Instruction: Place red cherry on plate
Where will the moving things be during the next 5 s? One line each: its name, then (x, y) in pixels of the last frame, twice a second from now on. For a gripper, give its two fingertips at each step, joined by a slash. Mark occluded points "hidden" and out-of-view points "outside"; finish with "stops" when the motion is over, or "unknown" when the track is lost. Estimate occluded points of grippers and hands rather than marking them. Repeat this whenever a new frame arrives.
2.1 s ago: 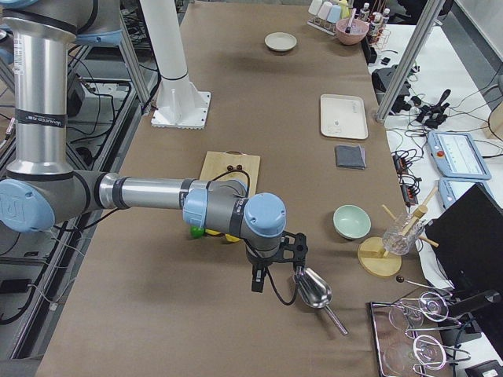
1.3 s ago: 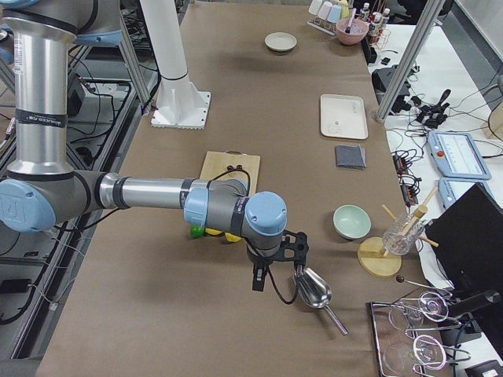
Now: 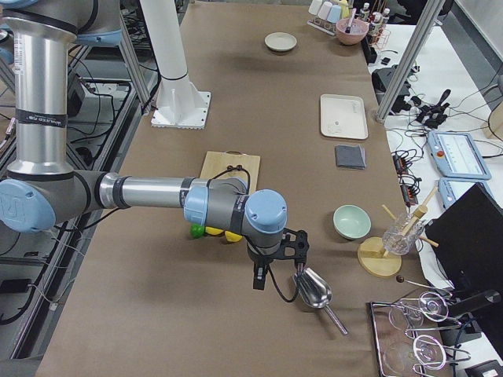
left gripper: (258, 289)/(259, 285) (258, 288)/(259, 284) (258, 288)/(259, 284) (258, 287)/(260, 283) (259, 286)/(260, 282) (259, 284)/(260, 280) (259, 280)/(259, 276) (258, 277)/(259, 273) stops
right gripper: outside outside outside outside outside outside (285, 13)/(285, 11) (283, 23)/(283, 20) (280, 35)/(280, 33) stops

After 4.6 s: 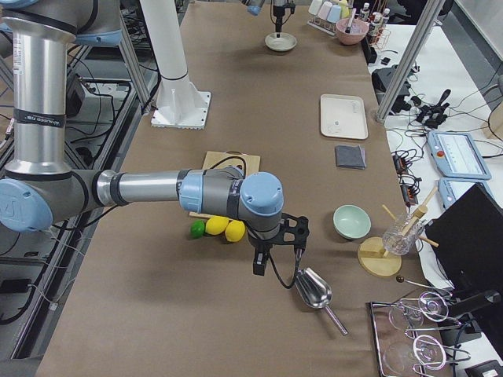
round cream plate: (281, 42) (279, 43) (279, 41) (286, 33) (295, 43) (304, 56) (297, 73) (286, 91) (275, 108) stops
left gripper: (259, 275)/(259, 271) (259, 275)/(259, 271) (259, 275)/(260, 271) (259, 275)/(260, 271) (260, 273)/(261, 269) (262, 271)/(263, 267) (266, 246)/(267, 242) (270, 218)/(271, 214) (274, 189)/(275, 186) (255, 175)/(255, 172) (242, 173)/(242, 169)
right gripper: (278, 38)/(278, 35) (279, 38)/(279, 35) (281, 35)/(281, 33) (287, 26)/(287, 24) (294, 36)/(294, 34) (302, 48)/(302, 46) (293, 65)/(293, 62) (282, 81)/(282, 79) (271, 98)/(270, 96) (278, 87)/(278, 85) (288, 76)/(288, 73)

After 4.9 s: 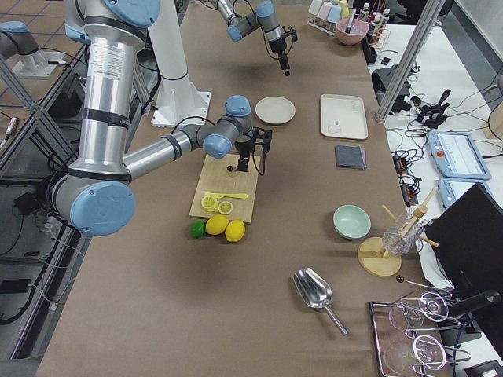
pair of dark red cherries: (234, 168) (234, 168) (234, 168) (235, 167) (237, 164) (245, 149) (261, 130) (277, 112) stops
left gripper: (243, 172)/(243, 169) (240, 174)/(239, 170) (237, 176)/(236, 171) (236, 175)/(235, 169) (238, 168)/(237, 164) (248, 151)/(247, 147) (264, 132)/(263, 129) (280, 113)/(279, 110) (287, 110)/(287, 106) (293, 109)/(293, 105) (292, 140)/(292, 135)
right gripper: (288, 76)/(288, 74) (288, 75)/(288, 73) (288, 74)/(288, 71) (289, 72)/(288, 70) (289, 71)/(288, 69) (291, 69)/(290, 67) (296, 65)/(295, 62) (300, 60)/(300, 58) (299, 51)/(299, 48) (297, 40)/(297, 38) outside

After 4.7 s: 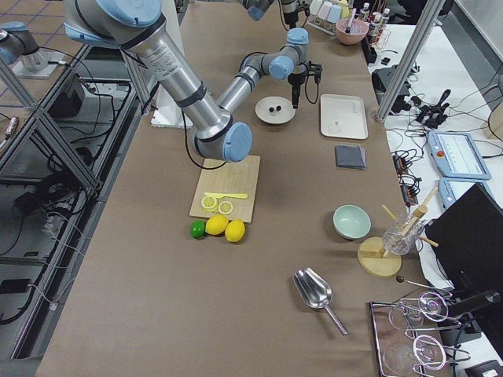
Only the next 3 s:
left gripper: (296, 109)/(296, 104) (289, 163)/(290, 159) (283, 218)/(284, 213) (277, 265)/(278, 261) (267, 275)/(269, 270) stops

